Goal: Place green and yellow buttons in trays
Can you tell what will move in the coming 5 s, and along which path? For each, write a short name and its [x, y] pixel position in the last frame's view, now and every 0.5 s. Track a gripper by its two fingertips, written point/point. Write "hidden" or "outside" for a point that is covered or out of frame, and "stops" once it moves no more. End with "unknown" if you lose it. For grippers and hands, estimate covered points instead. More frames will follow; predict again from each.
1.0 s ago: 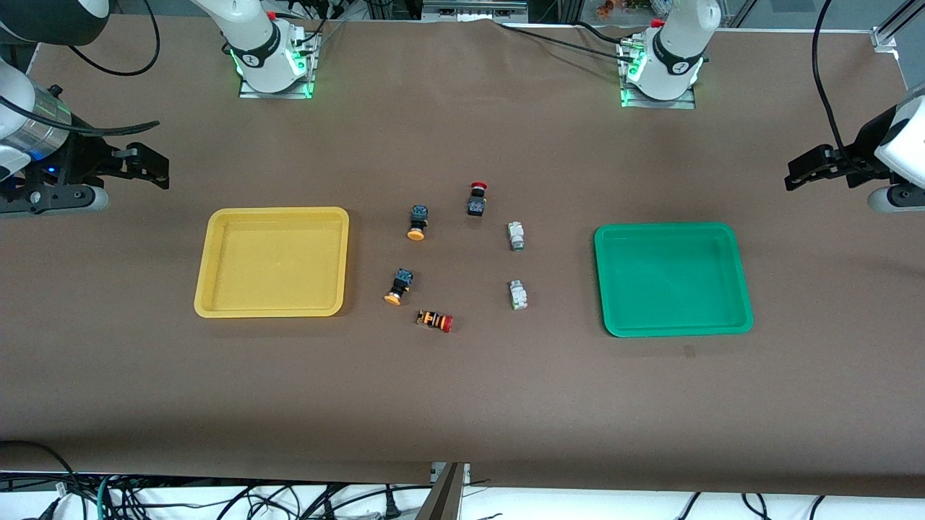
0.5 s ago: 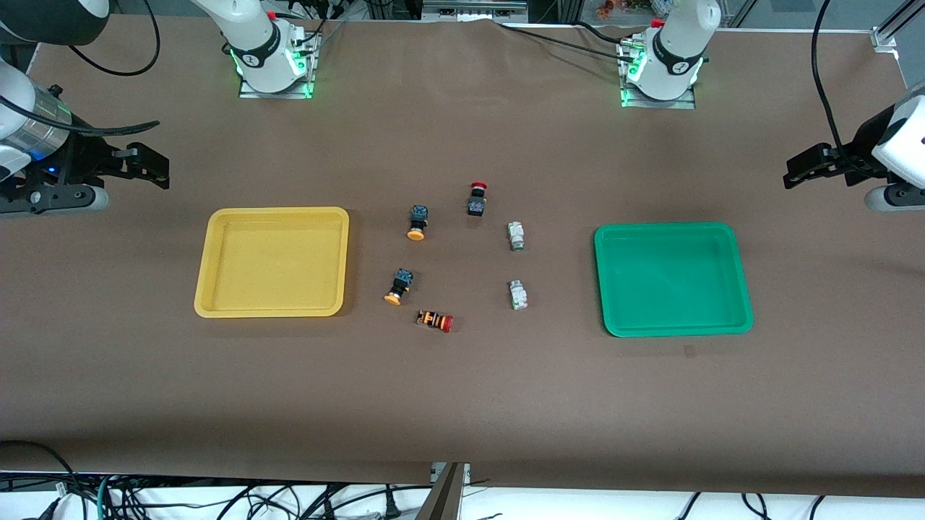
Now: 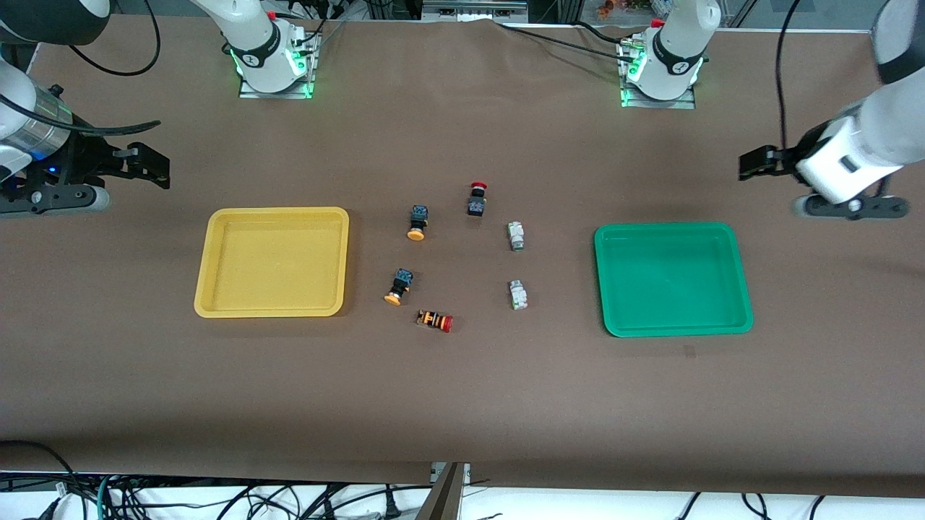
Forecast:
yellow-capped black button: [399, 286] [399, 286] [399, 286] [399, 286] [399, 286] [397, 287] [395, 287] hidden hidden hidden [250, 263]
white-bodied green button: [517, 295] [517, 295] hidden hidden hidden hidden hidden hidden hidden [637, 277] [637, 277]
robot's left gripper: [743, 175]/[798, 176] [643, 243]/[692, 245] [536, 294]/[578, 290] [501, 301]/[539, 298] [507, 298]/[527, 297] [562, 296]/[577, 296] [634, 278]/[649, 279] [625, 281]/[654, 284] [552, 242]/[591, 247] [496, 227]/[532, 228] [504, 230]/[524, 231]
robot's right gripper: [107, 188]/[166, 184] [118, 189]/[176, 184] [149, 215]/[202, 209] [252, 254]/[296, 255] [349, 264]/[389, 269] [378, 278]/[414, 286] [389, 284]/[409, 289] [324, 283]/[342, 283] [251, 271]/[269, 268] [236, 263]/[259, 259] [313, 248]/[352, 247]

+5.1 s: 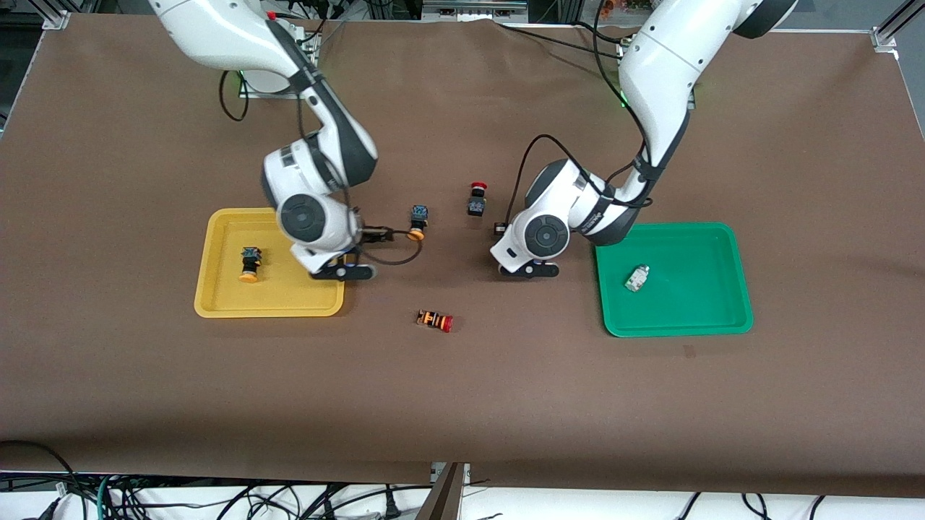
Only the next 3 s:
yellow-capped black button: [418, 222] [418, 222] [411, 226] [383, 239] [350, 247] [317, 255] [298, 260]
robot's left gripper: [512, 228]/[525, 229] [585, 232]/[599, 231] [685, 257]/[699, 259] [666, 261]/[685, 265] [686, 265]/[731, 274] [756, 214]/[819, 223] [765, 179]/[825, 178]
robot's right gripper: [343, 238]/[381, 238] [391, 222]/[427, 226] [408, 219]/[429, 221] [357, 241]/[374, 240] [291, 257]/[309, 255] [207, 248]/[253, 243] [127, 177]/[186, 172]

